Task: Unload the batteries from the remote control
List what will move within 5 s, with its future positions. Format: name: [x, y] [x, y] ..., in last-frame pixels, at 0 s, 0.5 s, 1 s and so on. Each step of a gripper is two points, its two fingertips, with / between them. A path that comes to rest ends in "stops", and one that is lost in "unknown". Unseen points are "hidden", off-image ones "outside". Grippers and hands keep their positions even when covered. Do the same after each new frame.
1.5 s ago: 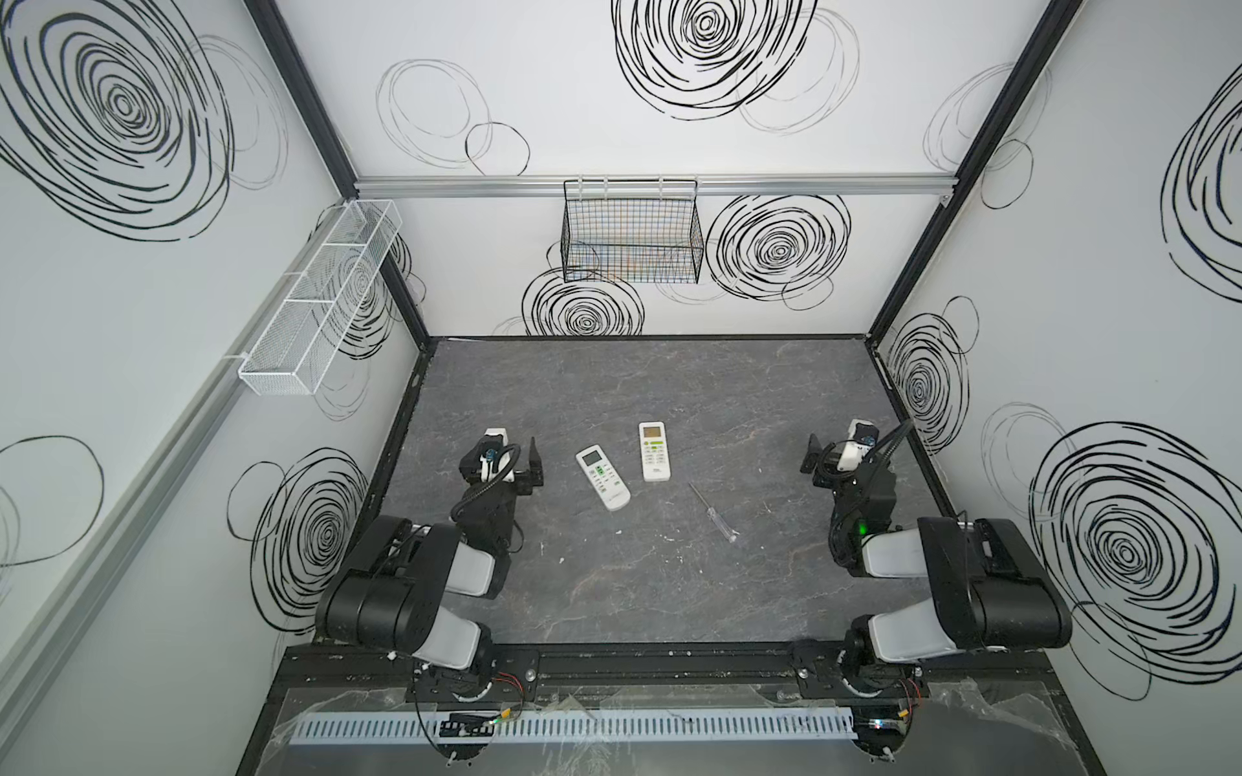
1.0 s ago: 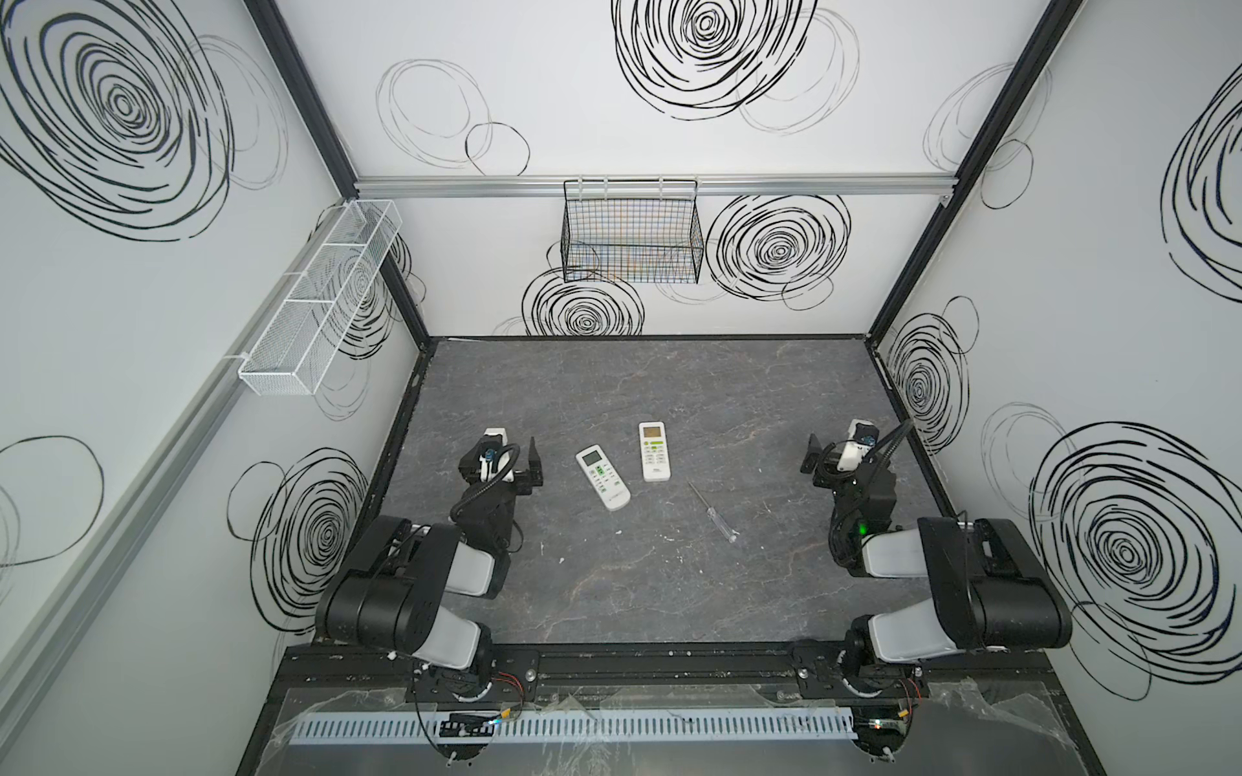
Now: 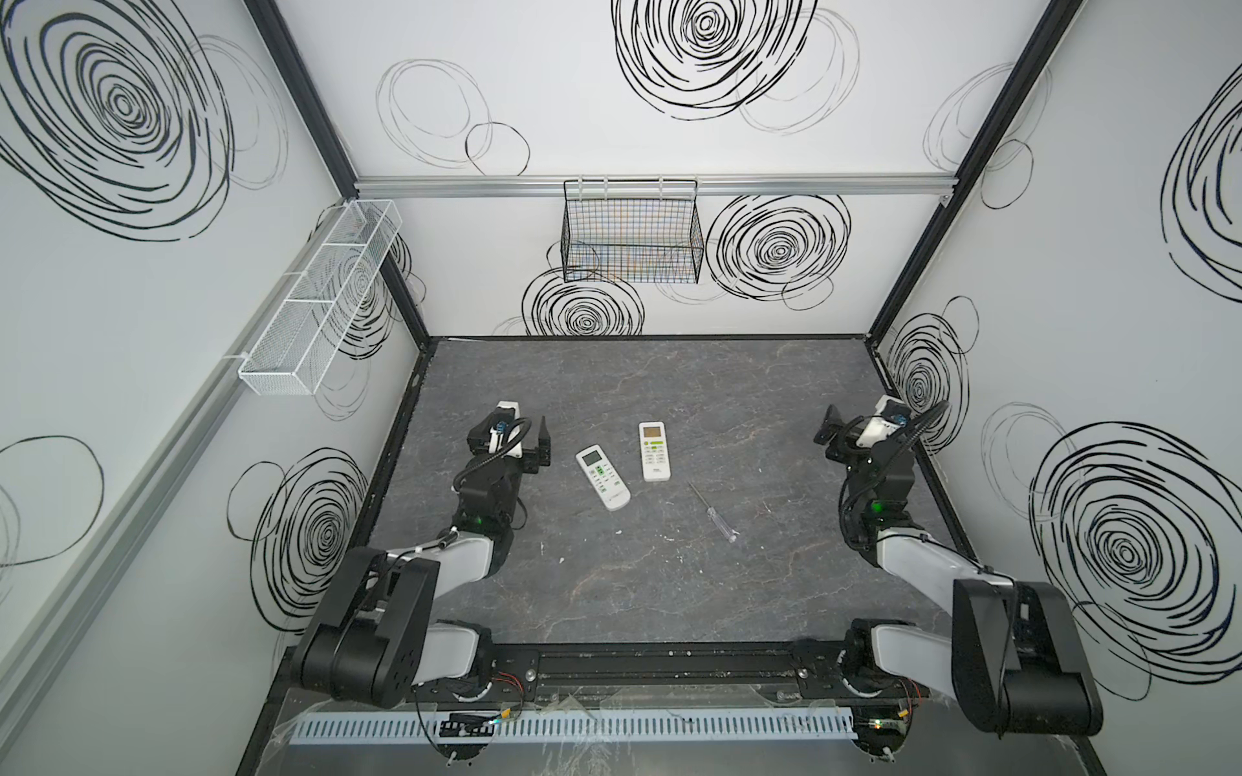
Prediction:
white remote with yellow batteries: [654, 450] [654, 450] [654, 450] [654, 450] [654, 450] [654, 450] [654, 450] [654, 450] [674, 428] [656, 431] [631, 443]
robot's left gripper: [494, 415]/[542, 419] [519, 361]/[570, 369] [522, 403]/[569, 406] [524, 413]/[570, 414] [530, 414]/[575, 416] [532, 415]/[578, 417] [531, 415]/[577, 417] [532, 415]/[577, 417] [543, 417]/[586, 421] [582, 425]/[614, 433] [589, 434]/[615, 435]
robot's right gripper: [832, 408]/[881, 424] [791, 392]/[832, 410] [697, 423]/[743, 425] [642, 450]/[687, 446] [638, 462]/[681, 459] [634, 471]/[673, 467] [640, 471]/[670, 468] [647, 467]/[672, 466] [675, 454]/[699, 454] [657, 456]/[679, 448] [633, 479]/[652, 464]

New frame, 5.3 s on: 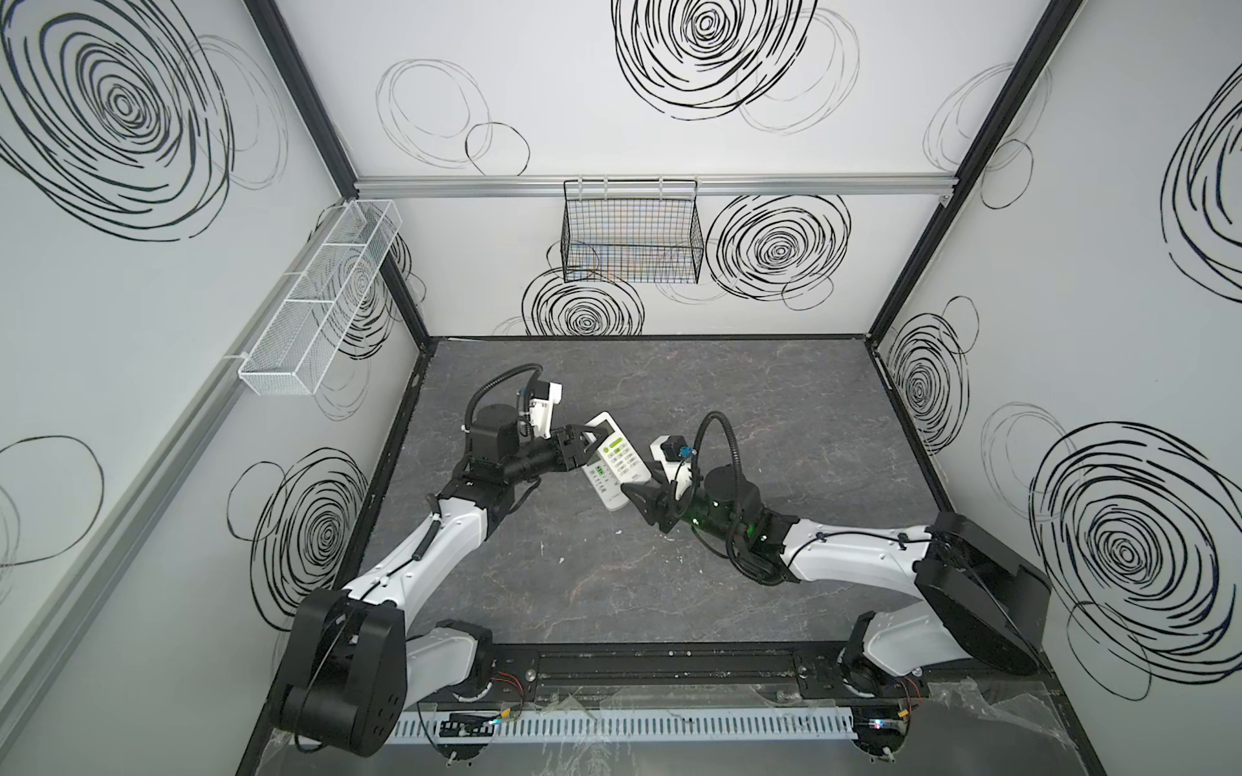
white remote with yellow batteries: [619, 450] [614, 449] [611, 447] [611, 446] [614, 447] [615, 448] [613, 447] [610, 446] [626, 440] [647, 432] [649, 449]
robot's left gripper: [592, 434]/[606, 432] [598, 431]/[602, 430] [594, 429]/[598, 428] [592, 429]/[596, 427] [594, 428]/[597, 425] [595, 429]/[599, 426] [596, 429]/[600, 427] [594, 429]/[602, 424] [578, 423]/[597, 415] [574, 416]/[597, 424] [589, 427]/[606, 445]
robot's right gripper: [624, 484]/[643, 467] [617, 488]/[640, 466] [629, 498]/[668, 456] [628, 505]/[667, 464] [629, 490]/[665, 460] [627, 481]/[655, 459] [632, 474]/[642, 465] [632, 471]/[639, 465] [647, 449]/[652, 445] [682, 440]/[686, 435] [668, 484]/[670, 480]

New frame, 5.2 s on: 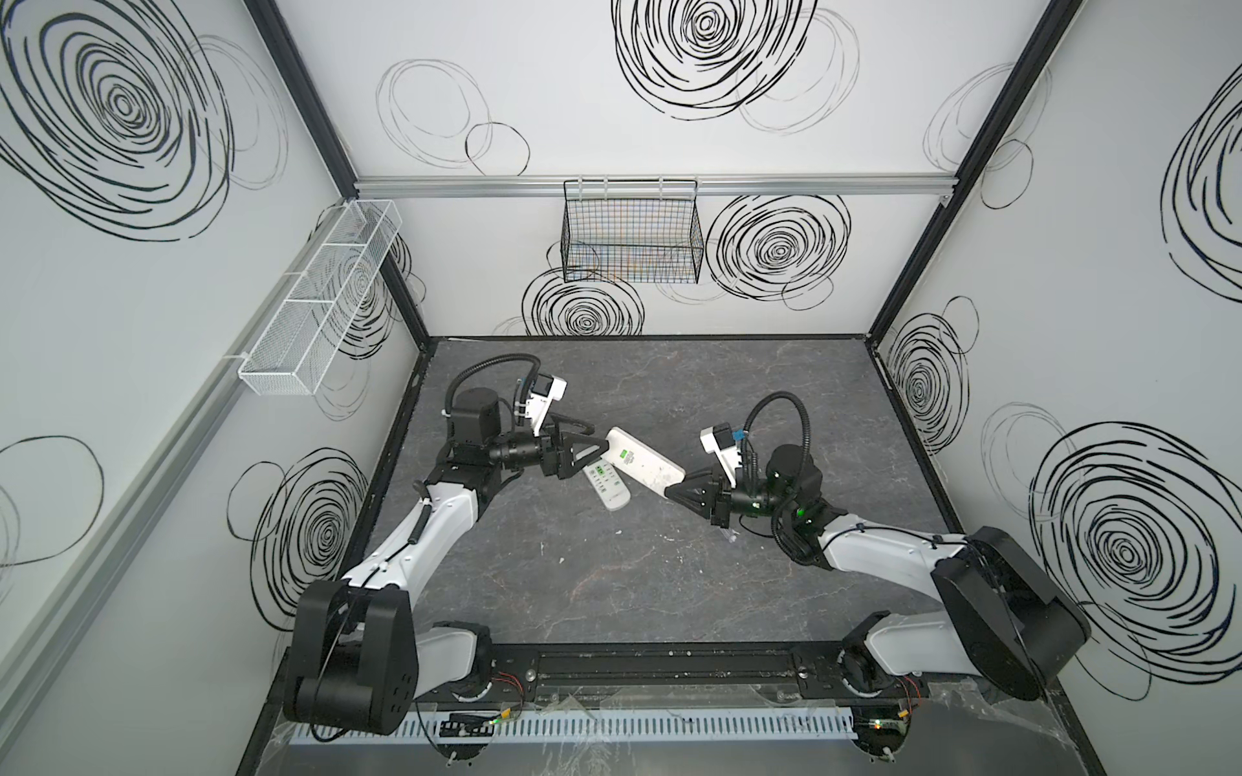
white remote with yellow batteries: [644, 462] [631, 471] [631, 475] [629, 468] [631, 462] [621, 449] stops
white battery cover: [670, 477] [656, 485] [658, 487] [656, 477] [656, 473] [648, 456] [635, 450] stops
robot's left gripper: [593, 428]/[607, 445] [611, 444]/[620, 457] [618, 454]/[620, 457] [618, 444]/[619, 446] [621, 439]/[622, 439] [608, 429]/[610, 428] [597, 430]/[600, 427] stops
robot's right gripper: [665, 491]/[666, 487] [655, 499]/[655, 495] [655, 498]/[655, 496] [653, 489]/[653, 485] [646, 448]/[649, 443] [655, 438]/[664, 436] [630, 437]/[642, 444] [627, 445]/[637, 453] [626, 448]/[632, 454] [631, 445]/[635, 449] [637, 448]/[640, 451]

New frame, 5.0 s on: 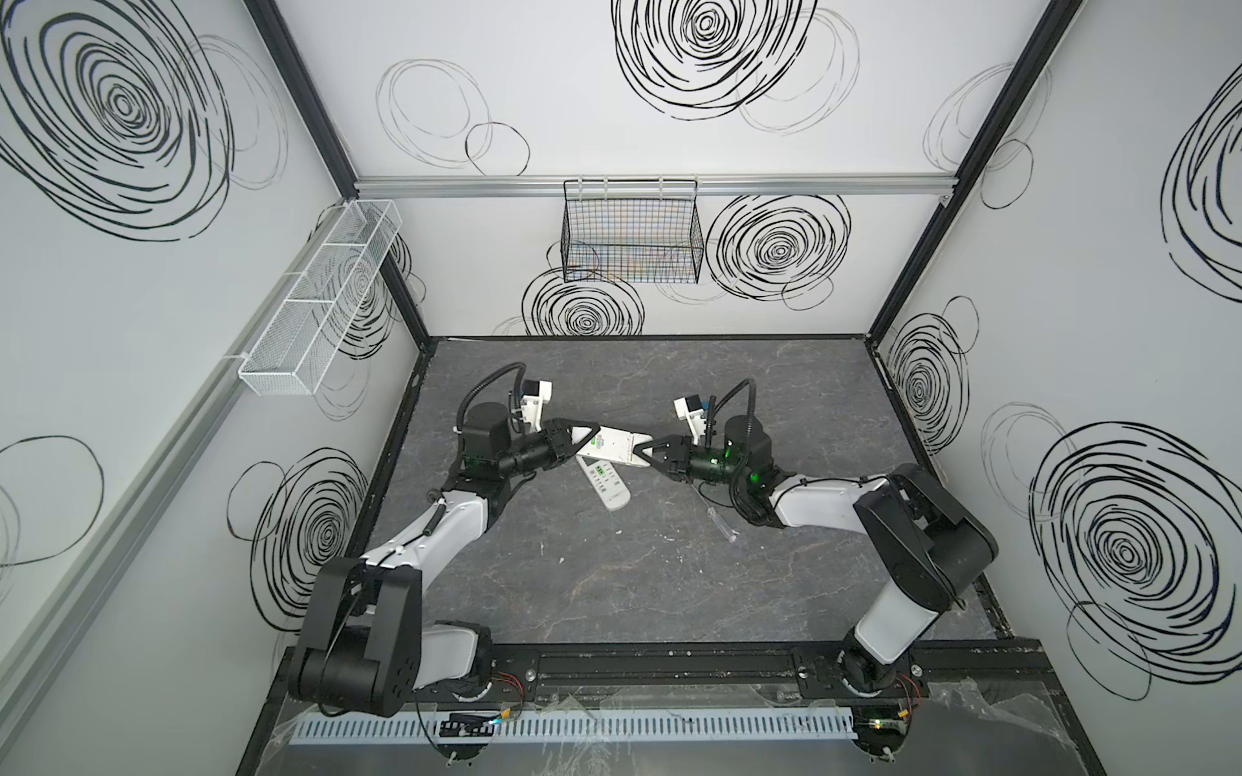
white battery cover: [640, 448] [643, 449] [642, 449] [635, 443] [637, 444] [635, 448] [650, 444] [696, 435] hidden hidden hidden
robot's right gripper: [637, 448]/[640, 451] [640, 448]/[643, 451] [644, 450]/[647, 454] [656, 446]/[660, 450] [637, 436]/[648, 445] [627, 441]/[639, 447] [644, 445]/[653, 450] [671, 446]/[680, 452] [761, 447]/[776, 453] [759, 457]/[785, 464] [752, 433]/[788, 438]

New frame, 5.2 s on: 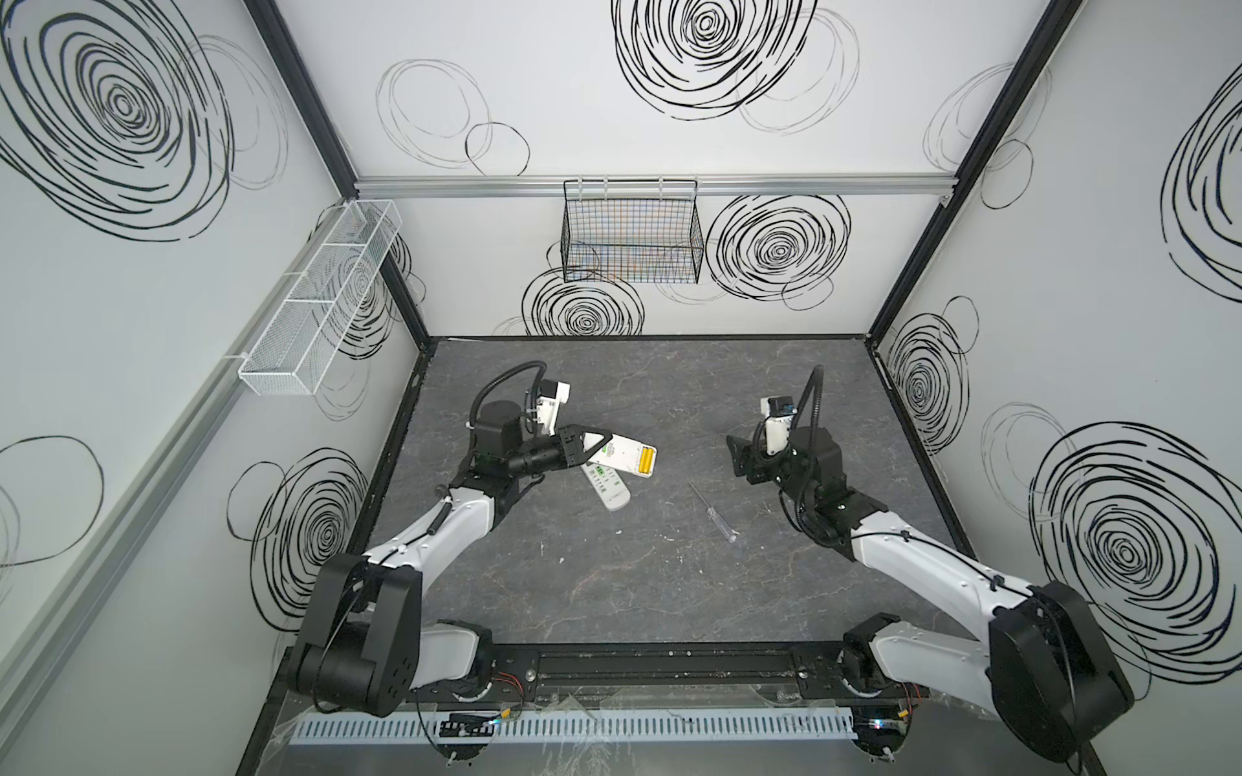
white remote with yellow batteries: [619, 454] [629, 464] [630, 466] [632, 469] [637, 468] [644, 462] [648, 454] [654, 463] stops
robot's left gripper: [606, 435]/[610, 434] [616, 445]/[620, 445] [619, 449]/[623, 449] [620, 449]/[624, 449] [615, 448]/[629, 448] [578, 413]/[601, 413] [554, 413]/[588, 415] stops
robot's right gripper: [730, 437]/[766, 431] [664, 484]/[690, 445] [627, 492]/[650, 451] [621, 483]/[640, 451] [626, 480]/[643, 453] [644, 477]/[667, 460] [639, 466]/[664, 459] [646, 472]/[671, 467] [646, 470]/[676, 464] [680, 461]/[712, 456] [711, 507]/[739, 502]

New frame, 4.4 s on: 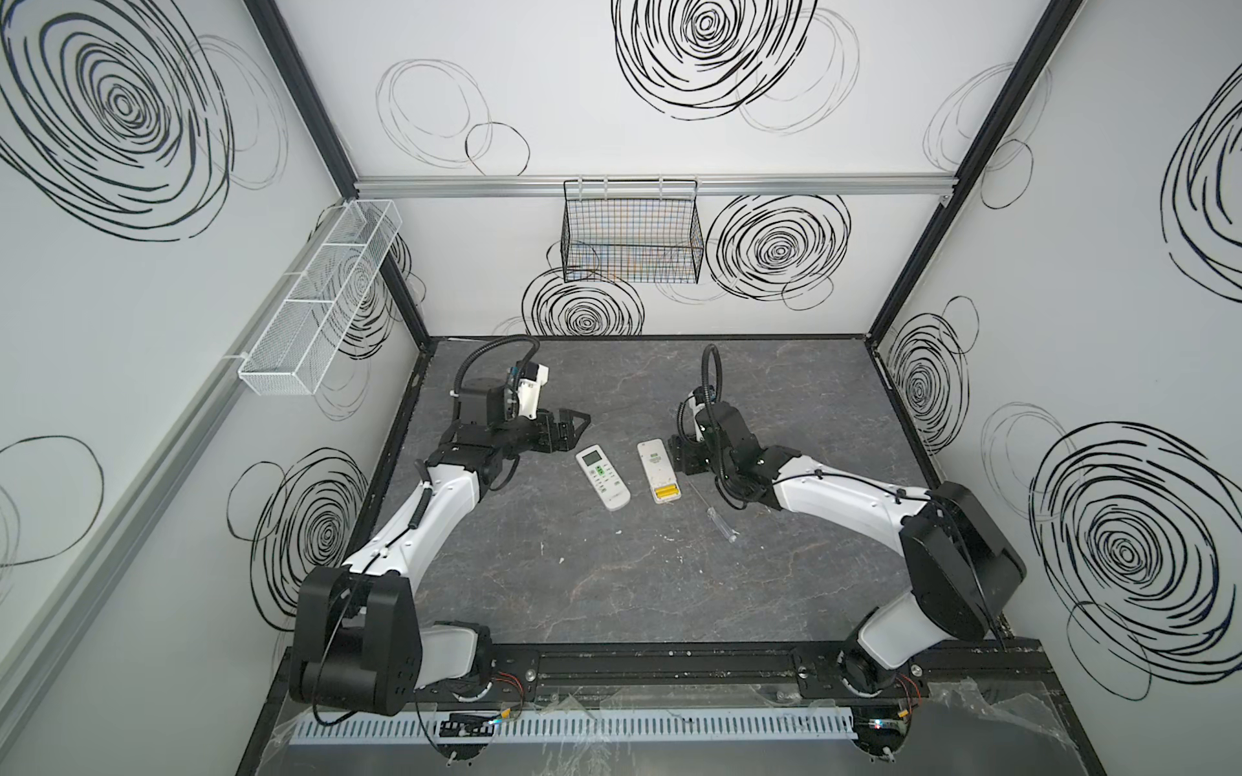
clear-handled screwdriver: [716, 516] [716, 516] [716, 516] [717, 508] [718, 470] [699, 457] [682, 471] [695, 452] [695, 441] [673, 469] [662, 475]
robot's left gripper: [554, 416]/[589, 419] [554, 416]/[589, 419] [555, 417]/[590, 420] [556, 417]/[591, 420] [580, 415]/[610, 427] [621, 433]/[640, 447] [638, 443]/[652, 454] [630, 434]/[646, 440] [633, 433]/[648, 439] [646, 453]/[662, 461] [654, 460]/[658, 462]
robot's right gripper: [670, 443]/[703, 438] [704, 496]/[734, 491] [719, 526]/[744, 522] [724, 531]/[731, 529] [720, 491]/[727, 488] [706, 488]/[711, 482] [691, 506]/[695, 499] [713, 478]/[720, 472] [715, 473]/[722, 467] [696, 490]/[702, 482] [680, 492]/[686, 484]

